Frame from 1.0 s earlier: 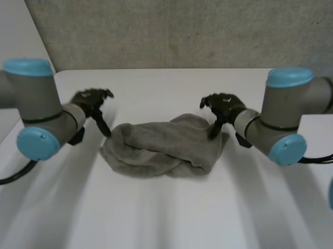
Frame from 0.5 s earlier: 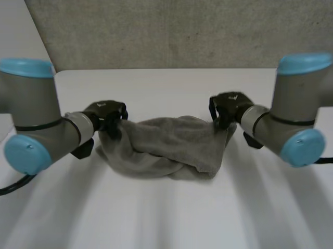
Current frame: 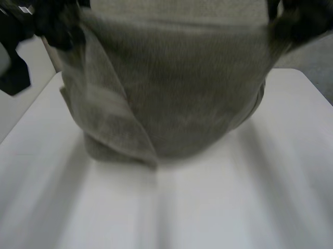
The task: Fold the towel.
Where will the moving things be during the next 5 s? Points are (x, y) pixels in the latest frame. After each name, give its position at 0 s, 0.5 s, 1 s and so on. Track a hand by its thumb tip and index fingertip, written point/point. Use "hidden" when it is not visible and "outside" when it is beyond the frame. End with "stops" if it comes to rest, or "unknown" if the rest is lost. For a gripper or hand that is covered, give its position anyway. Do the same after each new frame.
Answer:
gray towel: (165, 85) (166, 96) (169, 133) (174, 146) (173, 149) (173, 149) (173, 148) (171, 93) (163, 75) (160, 78) (159, 121)
left black-gloved robot hand: (80, 39)/(86, 14) (98, 86)/(108, 63) (111, 153)/(127, 134) (105, 151)/(129, 103) (86, 167)/(107, 129) (89, 163)/(103, 139) (92, 160)/(99, 148) (52, 48)/(55, 33) (50, 27)/(54, 13) (63, 68)/(70, 51) (80, 144)/(88, 130)
right black-gloved robot hand: (283, 32)/(272, 20) (255, 78)/(243, 62) (229, 145)/(214, 127) (241, 177)/(222, 144) (249, 183)/(235, 155) (245, 180)/(234, 160) (241, 176)/(234, 165) (293, 48)/(281, 33) (287, 11)/(278, 3) (258, 60)/(250, 44) (252, 141)/(242, 126)

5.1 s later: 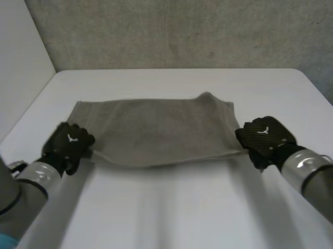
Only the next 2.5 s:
gray towel: (159, 131) (171, 143) (166, 143) (164, 145) (168, 145) (178, 145)
left black-gloved robot hand: (83, 159)/(92, 146) (63, 138)/(76, 116) (88, 125)/(100, 99) (86, 133)/(102, 91) (77, 146)/(92, 103) (71, 149)/(81, 108)
right black-gloved robot hand: (252, 157)/(241, 143) (275, 127)/(260, 110) (244, 126)/(229, 105) (249, 150)/(229, 114) (263, 170)/(246, 140) (281, 154)/(272, 137)

